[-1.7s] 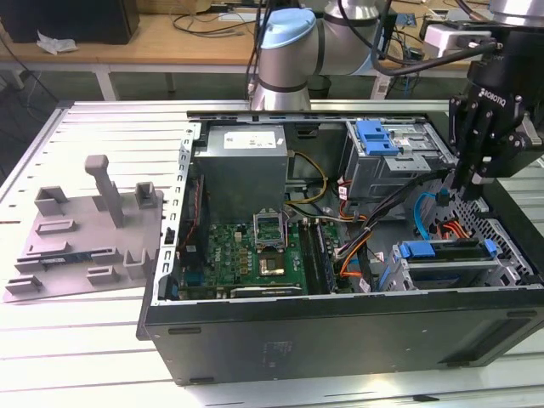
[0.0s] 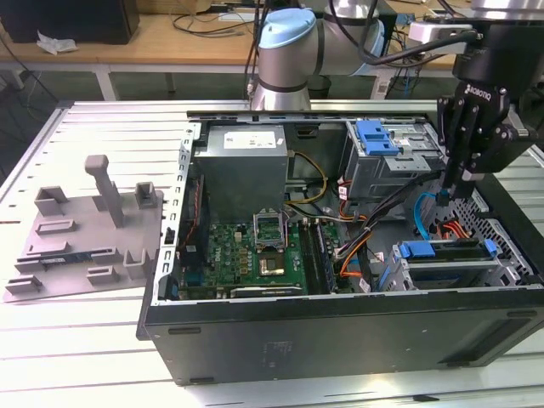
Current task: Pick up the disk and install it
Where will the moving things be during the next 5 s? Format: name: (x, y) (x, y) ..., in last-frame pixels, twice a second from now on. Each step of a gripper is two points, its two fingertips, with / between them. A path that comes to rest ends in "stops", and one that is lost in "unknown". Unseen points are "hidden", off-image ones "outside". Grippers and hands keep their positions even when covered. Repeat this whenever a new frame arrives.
gripper: (451, 188)/(460, 197) (453, 190)/(462, 198) (453, 190)/(463, 198) (447, 190)/(457, 198) (442, 195)/(450, 203) stops

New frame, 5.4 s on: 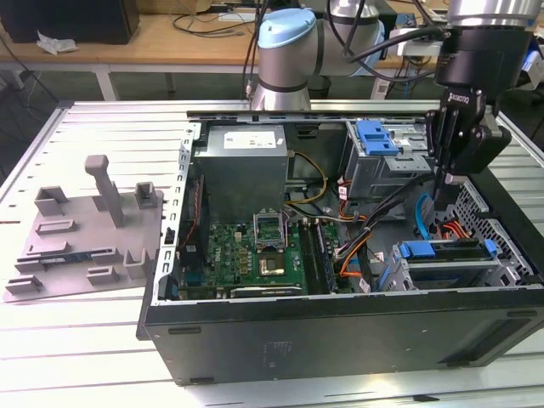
gripper: (442, 201)/(444, 203) (442, 201)/(444, 203) (442, 201)/(444, 203) (442, 202)/(444, 204) (443, 204)/(446, 206) (446, 207)/(448, 209) (450, 212)/(453, 215) (451, 213)/(453, 216) (452, 214)/(454, 217) stops

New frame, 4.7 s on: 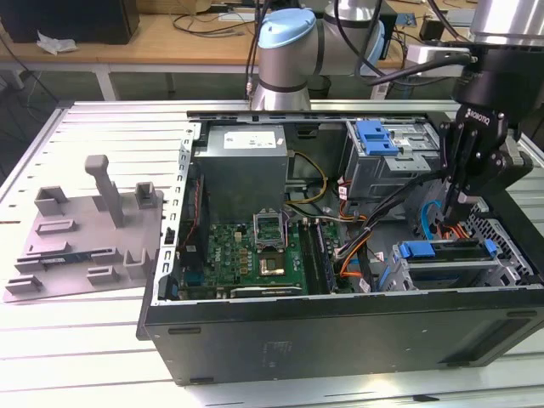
gripper: (453, 216)/(456, 219) (454, 217)/(456, 220) (455, 219)/(458, 222) (456, 220)/(459, 223) (457, 222)/(460, 225) (458, 224)/(461, 228) stops

